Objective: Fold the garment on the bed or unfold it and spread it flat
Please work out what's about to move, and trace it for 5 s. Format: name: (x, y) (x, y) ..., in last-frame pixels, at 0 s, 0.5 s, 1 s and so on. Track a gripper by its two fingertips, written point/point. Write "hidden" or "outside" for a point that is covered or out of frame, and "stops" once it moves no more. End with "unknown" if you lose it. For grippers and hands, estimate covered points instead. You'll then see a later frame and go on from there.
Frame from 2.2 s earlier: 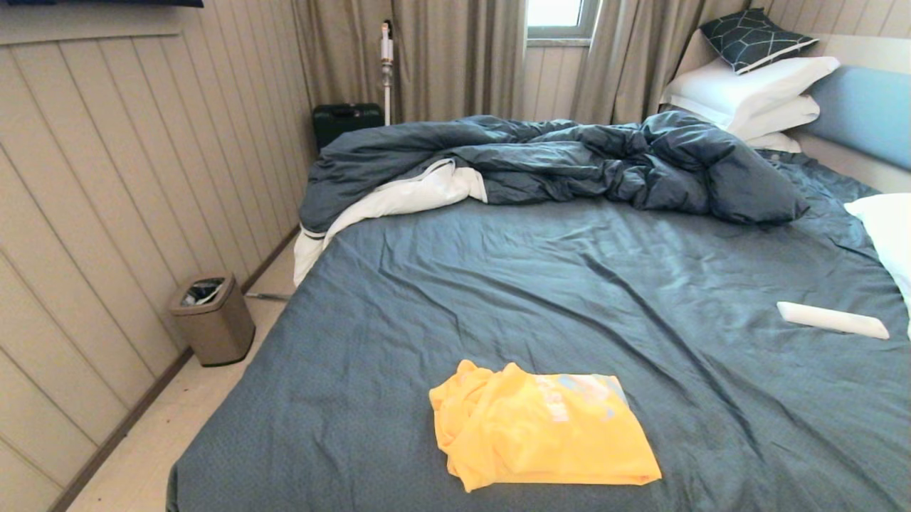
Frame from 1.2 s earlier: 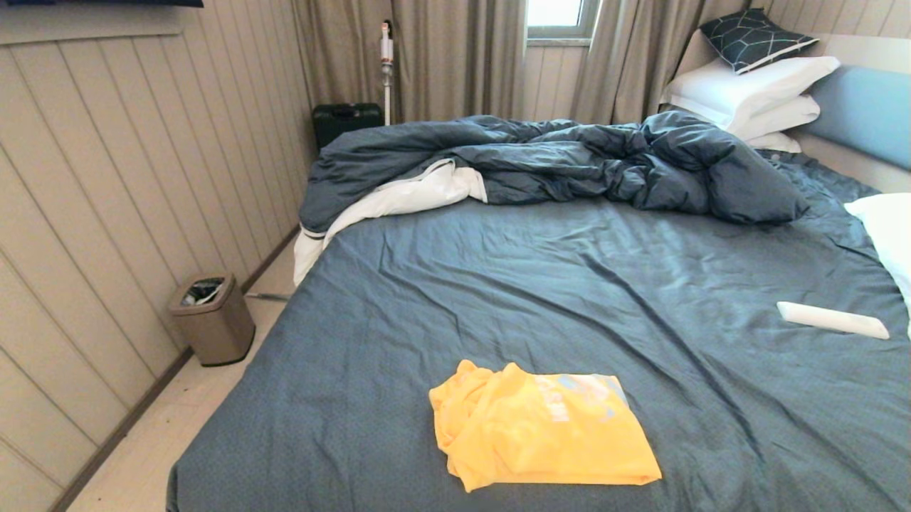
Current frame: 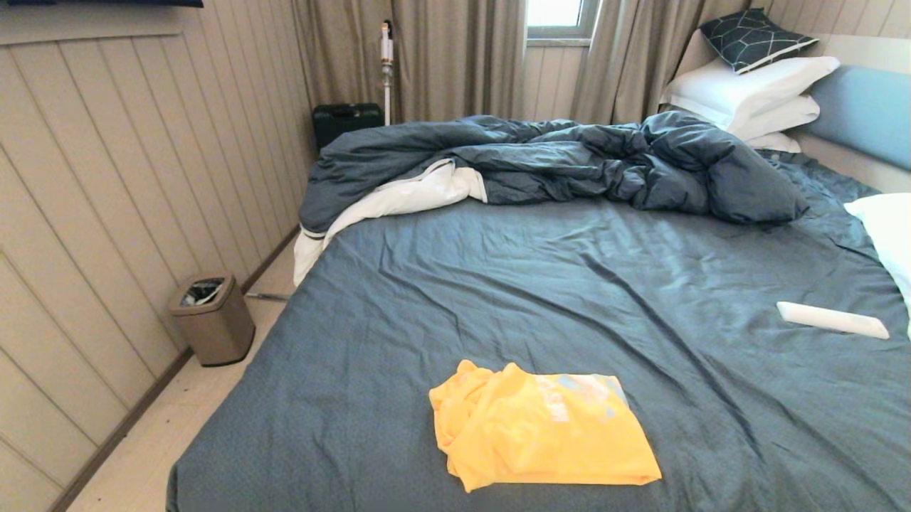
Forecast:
yellow T-shirt: (539, 428) (539, 428) (539, 428) (539, 428) (539, 428) (539, 428) (539, 428) (539, 428) (543, 426) (551, 422) (577, 415)
robot's right gripper: outside outside outside (781, 278)/(784, 278) (544, 359)/(547, 358) (484, 420)/(511, 401) (445, 438)/(495, 402) (443, 431)/(485, 402) (479, 411)/(482, 409) (540, 368)/(544, 366) (647, 338)/(651, 337)

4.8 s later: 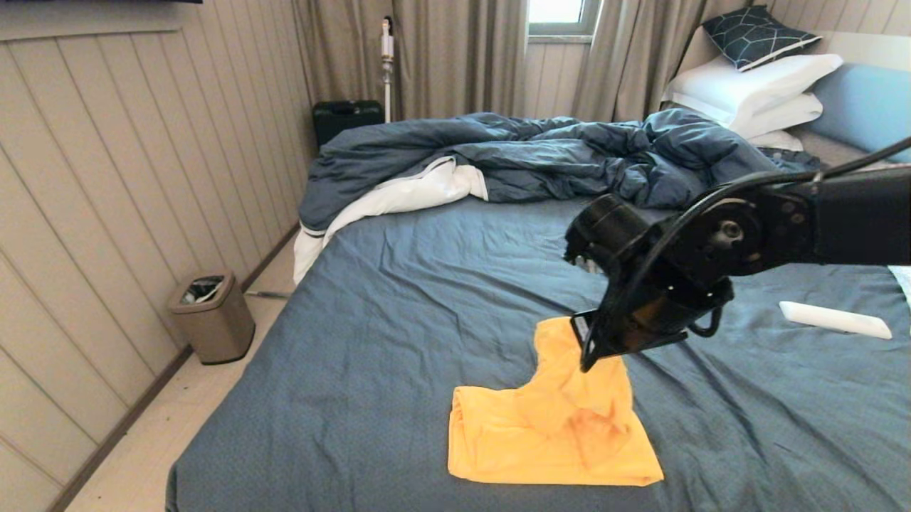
yellow T-shirt: (559, 418) (597, 413) (614, 423) (625, 427) (638, 425) (646, 424) stops
robot's left gripper: outside outside outside outside outside outside outside outside outside (172, 408)/(173, 408) (376, 412)/(405, 418)
robot's right gripper: (603, 348)/(607, 346) (696, 341)/(700, 341) (743, 374)/(747, 374) (764, 398)/(769, 398) (780, 376)/(785, 376) (793, 388)/(804, 389) (790, 380)/(846, 388) (772, 366)/(847, 374) (723, 366)/(799, 368) (702, 352)/(778, 353) (703, 329)/(780, 329)

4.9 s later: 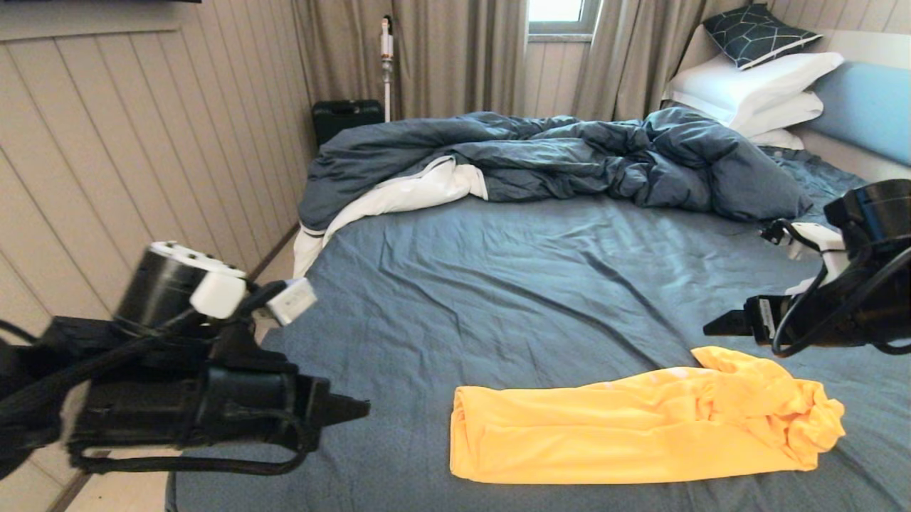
yellow T-shirt: (652, 424) (652, 424) (652, 424) (652, 424) (652, 424) (654, 424) (651, 423) (626, 423) (588, 424) (559, 423) (549, 422)
robot's left gripper: (347, 404)/(365, 408) (423, 423)/(474, 431) (447, 426)/(507, 435) (445, 427)/(506, 437) (453, 431)/(499, 438) (477, 443)/(478, 443) (465, 444)/(466, 444) (420, 421)/(421, 421) (359, 408)/(360, 408) (317, 400)/(318, 400) (304, 403)/(325, 399)
robot's right gripper: (703, 332)/(780, 333) (702, 324)/(780, 324) (716, 320)/(767, 321) (740, 317)/(742, 317) (739, 315)/(741, 315) (740, 314)/(742, 314) (740, 317)/(742, 317) (737, 319)/(739, 319) (730, 325)/(732, 325) stops

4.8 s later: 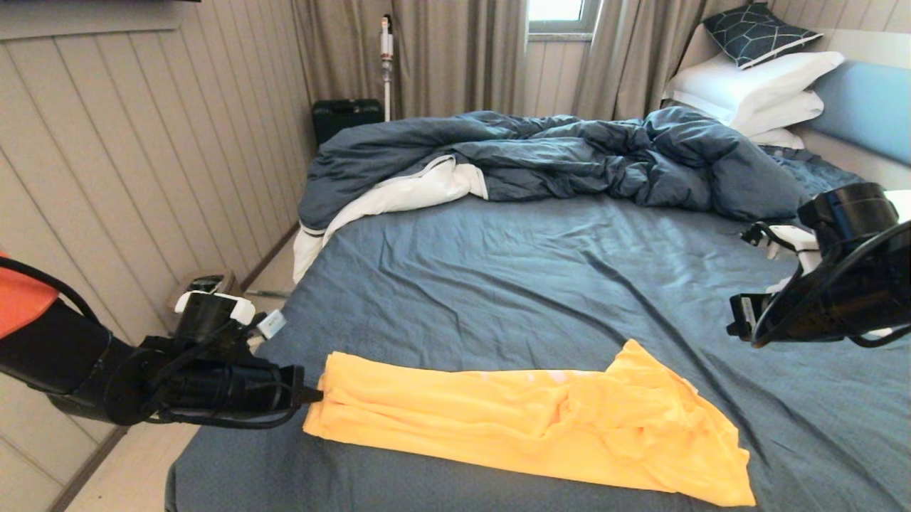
robot's left gripper: (312, 400)/(318, 398) (290, 406)/(325, 399) (267, 385)/(277, 383) (239, 412)/(240, 412) stops
robot's right gripper: (728, 331)/(730, 331) (728, 335)/(730, 335) (714, 351)/(716, 351) (661, 383)/(684, 379) (625, 395)/(671, 383) (624, 409)/(666, 398) (643, 389)/(645, 388) (630, 345)/(632, 345) (600, 288)/(602, 288) (582, 288)/(584, 287) (578, 295)/(589, 294)

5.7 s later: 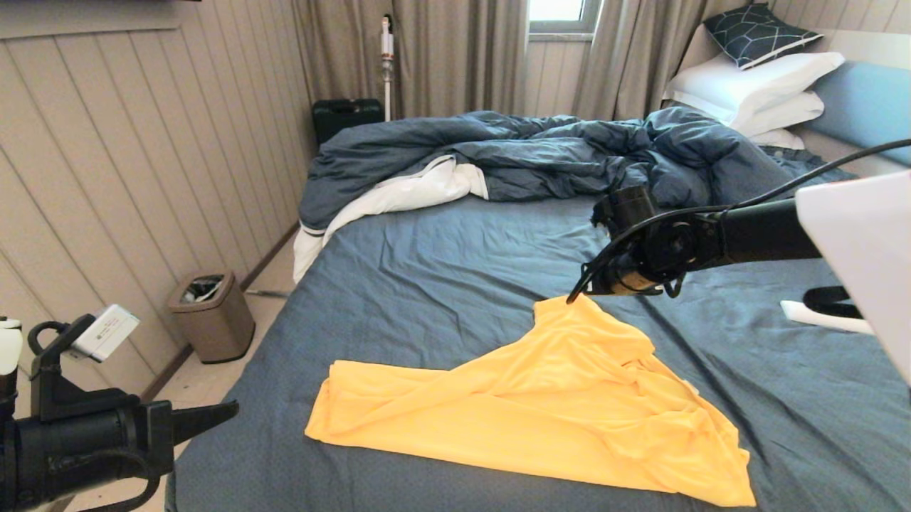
yellow T-shirt: (555, 407) (555, 407) (555, 407) (555, 407) (555, 407) (555, 407) (556, 407) (561, 413) (566, 420) stops
robot's left gripper: (233, 410)/(235, 410) (221, 420)/(222, 420) (217, 422)/(218, 422) (217, 421)/(219, 421) (220, 418)/(221, 417) (222, 417)/(223, 417) (222, 420)/(223, 420) (214, 429)/(215, 429) (210, 427)/(212, 427) (210, 428)/(211, 428) (224, 394)/(225, 394)
robot's right gripper: (585, 287)/(628, 286) (665, 351)/(667, 351) (707, 438)/(748, 430) (671, 434)/(733, 423) (644, 421)/(709, 412) (651, 423)/(692, 417) (688, 420)/(691, 419) (744, 493)/(746, 493) outside outside (748, 475)/(779, 468)

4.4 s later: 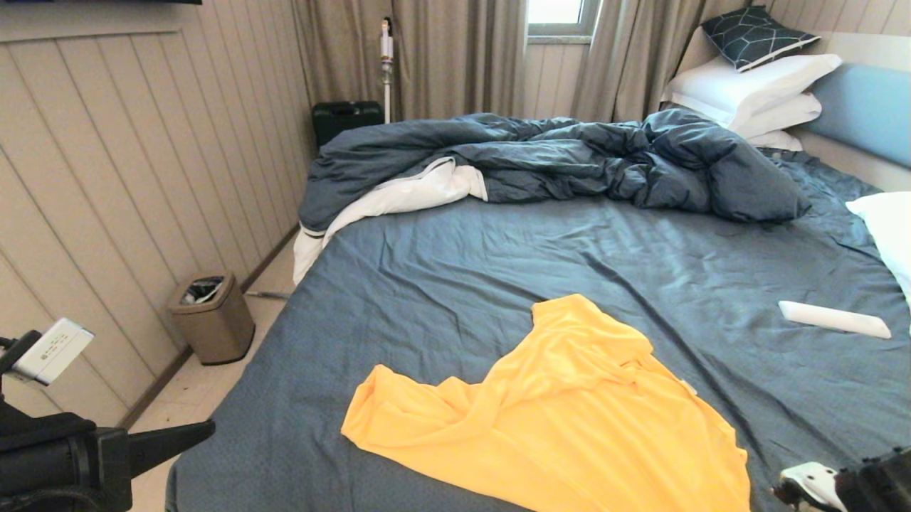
robot's left gripper: (210, 428)/(211, 428) (217, 400)/(218, 400) (292, 391)/(293, 391) (356, 417)/(376, 434) (415, 411)/(460, 459) (438, 414)/(489, 472) (439, 414)/(492, 472) (456, 443)/(465, 453) (458, 419)/(460, 420) (433, 348)/(434, 348) (407, 293)/(408, 294)
robot's right gripper: outside (750, 507)/(795, 497) (709, 403)/(711, 403) (692, 375)/(694, 376) (706, 372)/(708, 373) (706, 374)/(708, 375) (705, 377)/(706, 378) (705, 379)/(707, 380) stops

